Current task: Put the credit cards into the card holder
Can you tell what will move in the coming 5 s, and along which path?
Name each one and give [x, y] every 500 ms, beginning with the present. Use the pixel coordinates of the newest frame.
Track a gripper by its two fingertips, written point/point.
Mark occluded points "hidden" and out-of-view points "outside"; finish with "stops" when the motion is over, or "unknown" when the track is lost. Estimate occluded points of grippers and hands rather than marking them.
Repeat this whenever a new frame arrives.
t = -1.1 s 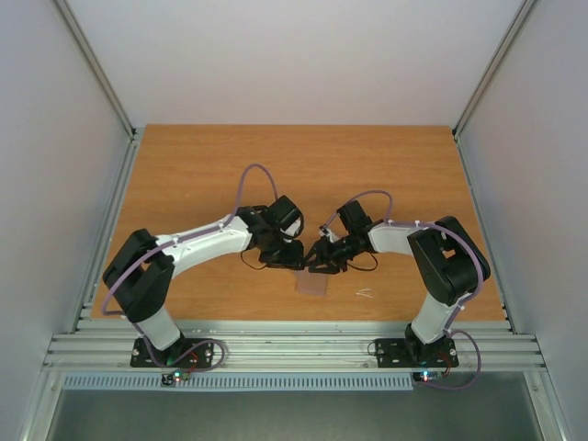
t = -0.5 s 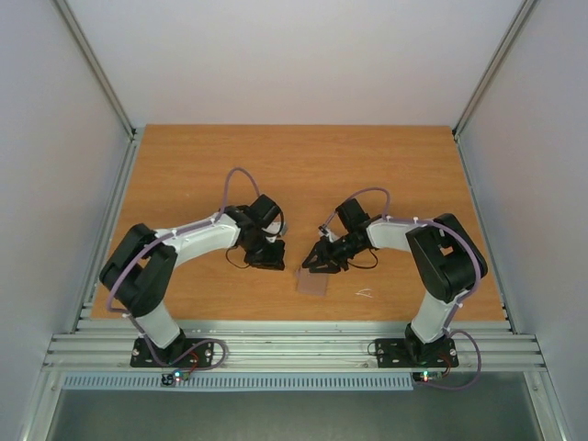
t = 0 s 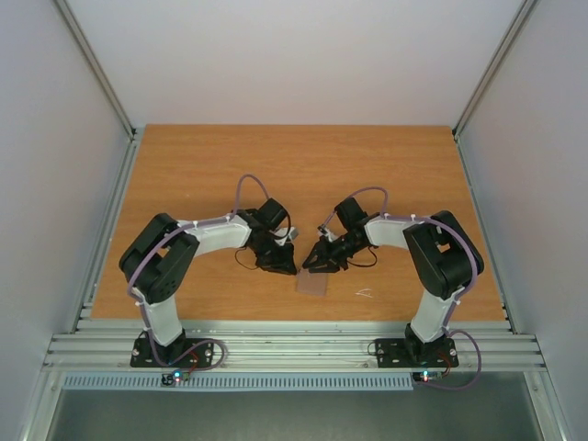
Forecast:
robot's left gripper: [295, 274]/[298, 274] [300, 276]/[303, 276] [304, 276]/[307, 276] [305, 276]/[307, 276] [305, 276]/[308, 276] [306, 276]/[309, 276] [301, 273]/[311, 275] [300, 283]/[311, 285] stops
robot's right gripper: [304, 269]/[308, 270] [304, 269]/[308, 270] [305, 264]/[310, 264] [314, 271]/[318, 271] [313, 274]/[316, 274] [314, 275]/[314, 275] [314, 272]/[314, 272] [317, 274]/[317, 274] stops

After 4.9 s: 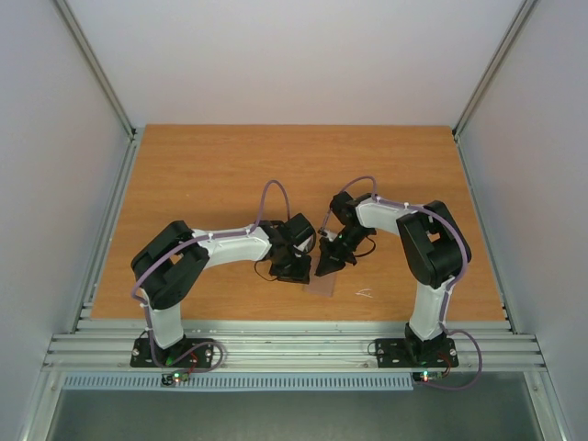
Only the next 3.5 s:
robot's left gripper: [300, 282]/[309, 283] [299, 280]/[308, 282] [293, 270]/[304, 272] [269, 220]/[294, 227] [201, 174]/[241, 181] [164, 190]/[203, 191] [167, 214]/[201, 212] [176, 206]/[208, 207]
robot's right gripper: [318, 276]/[318, 276] [319, 277]/[319, 277] [321, 272]/[326, 271] [318, 238]/[343, 226] [347, 192]/[380, 172] [374, 199]/[410, 180] [379, 226]/[412, 211] [377, 219]/[407, 207]

